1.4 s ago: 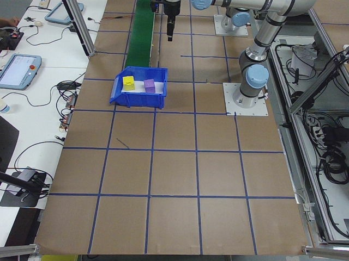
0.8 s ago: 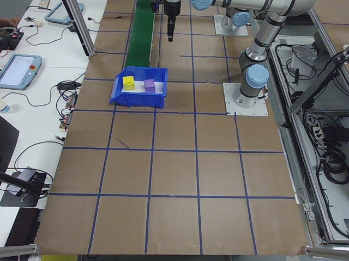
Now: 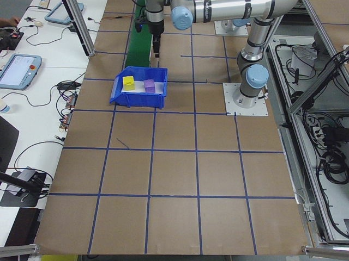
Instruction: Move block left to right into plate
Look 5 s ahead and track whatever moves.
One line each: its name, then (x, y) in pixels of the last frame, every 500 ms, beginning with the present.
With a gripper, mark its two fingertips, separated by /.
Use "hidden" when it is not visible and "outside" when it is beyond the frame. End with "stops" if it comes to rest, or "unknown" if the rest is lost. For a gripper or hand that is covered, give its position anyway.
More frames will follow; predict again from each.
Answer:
purple block: (149, 86) (149, 86) (149, 86) (149, 86) (149, 86) (149, 86) (146, 77) (141, 64) (138, 55) stops
right gripper: (157, 58)/(157, 53) (154, 69)/(154, 64) (150, 81)/(150, 76) (149, 88)/(149, 82) (149, 89)/(149, 84) (150, 90)/(150, 85) (146, 80)/(146, 76) (141, 67)/(142, 63) (137, 58)/(138, 53) (137, 58)/(137, 53) (135, 59)/(135, 54)

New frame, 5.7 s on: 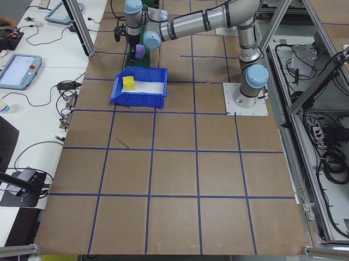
purple block: (139, 51) hidden hidden (140, 40) (140, 38) (141, 35) (141, 33) (142, 30) hidden hidden hidden
yellow block: (129, 83) (129, 83) (129, 83) (129, 83) (129, 83) (129, 84) (131, 75) (134, 67) (136, 61) (139, 55) (140, 54)
right gripper: (133, 61)/(133, 56) (130, 74)/(131, 68) (128, 85)/(128, 79) (128, 88)/(129, 82) (129, 89)/(130, 83) (131, 90)/(131, 85) (133, 80)/(133, 75) (134, 71)/(134, 66) (136, 64)/(136, 59) (138, 58)/(139, 53) (138, 57)/(138, 53)
left gripper: outside outside outside (145, 3)/(145, 0) (143, 7)/(143, 4) (141, 11)/(142, 8) stops

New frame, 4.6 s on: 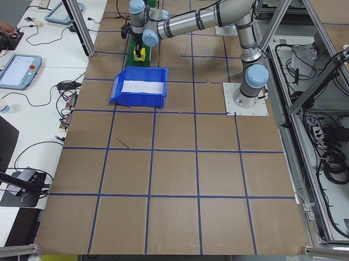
yellow block: (140, 54) (140, 54) (140, 53) (140, 51) (140, 47) (141, 44) (141, 41) (141, 38) (142, 35) (142, 32) (142, 29)
right gripper: (139, 57)/(139, 53) (138, 58)/(138, 53) (137, 58)/(138, 53) (142, 55)/(143, 49) (153, 47)/(153, 42) (161, 41)/(162, 36) (165, 37)/(165, 33) stops

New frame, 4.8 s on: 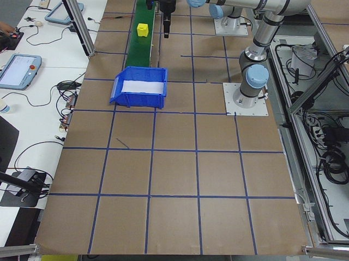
yellow block: (142, 30) (143, 27) (143, 25) (144, 22) (144, 19) (145, 16) (146, 10) (147, 6) hidden hidden hidden

